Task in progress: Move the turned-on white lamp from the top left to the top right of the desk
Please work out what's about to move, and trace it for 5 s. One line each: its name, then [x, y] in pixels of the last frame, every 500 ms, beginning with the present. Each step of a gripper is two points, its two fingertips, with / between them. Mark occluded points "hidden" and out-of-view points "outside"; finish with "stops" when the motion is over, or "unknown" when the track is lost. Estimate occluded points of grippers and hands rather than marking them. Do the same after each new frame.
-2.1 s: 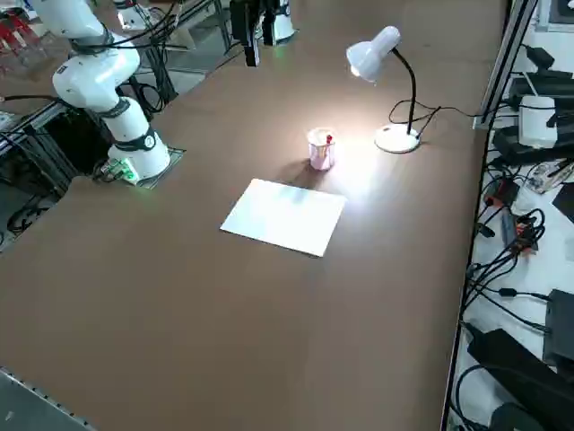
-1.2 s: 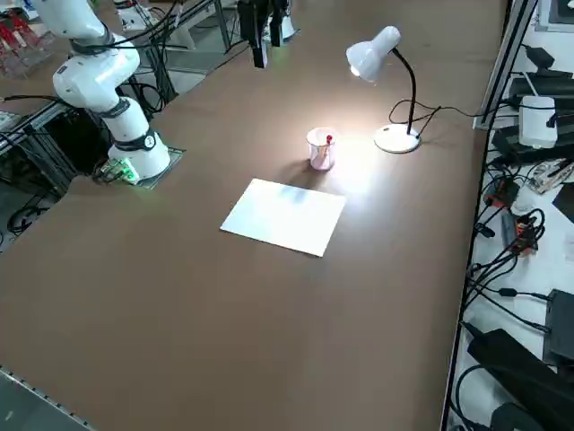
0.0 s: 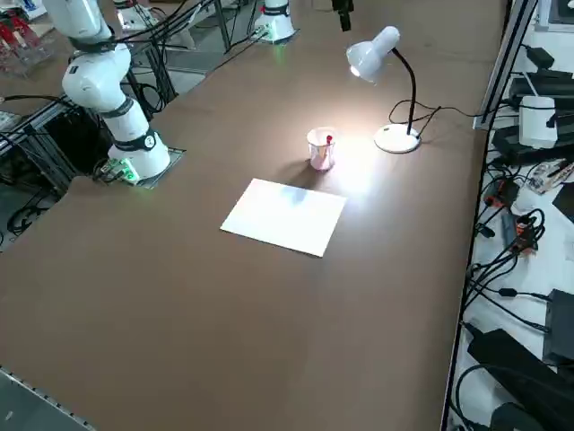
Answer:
white gooseneck desk lamp: [386, 90] [386, 90] [386, 90] [386, 90] [386, 90] [386, 90] [391, 88] [401, 84] [386, 140] [363, 217] [345, 248]
gripper: [348, 29]/[352, 11] [364, 27]/[368, 13] [378, 34]/[381, 19] [387, 45]/[389, 30] [391, 52]/[393, 37] [392, 51]/[394, 40] [394, 49]/[398, 37] [411, 36]/[420, 21] [425, 88]/[443, 70] [381, 192]/[411, 173] [323, 197]/[360, 182]

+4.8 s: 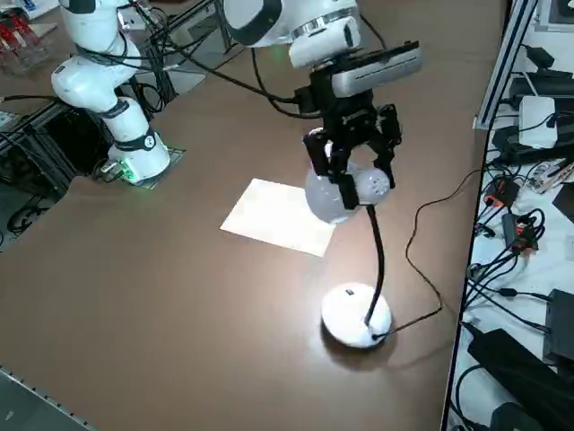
white gooseneck desk lamp: [352, 255] [339, 242] [326, 229] [314, 215] [325, 230] [327, 235] [320, 232] [314, 230] stops
gripper: [353, 208]/[388, 191] [299, 183]/[335, 170] [302, 185]/[339, 172] [308, 183]/[345, 168] [316, 196]/[353, 181] [306, 199]/[342, 182] [297, 197]/[332, 180] [300, 198]/[335, 180] [300, 202]/[334, 184] [295, 197]/[327, 180] [292, 194]/[326, 176]

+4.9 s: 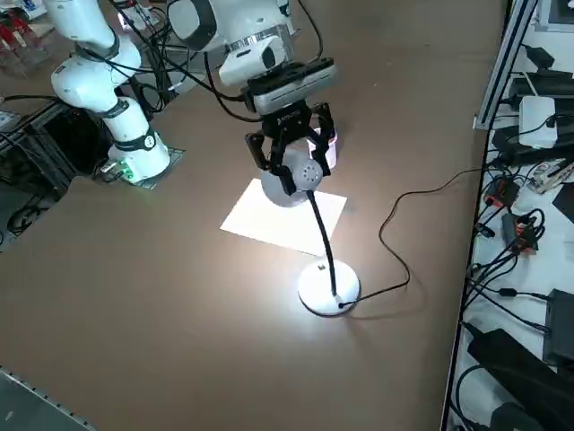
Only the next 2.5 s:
gripper: [293, 194]/[325, 178] [285, 190]/[329, 168] [275, 165]/[321, 144] [251, 101]/[296, 84] [260, 58]/[287, 43] [277, 55]/[294, 37]

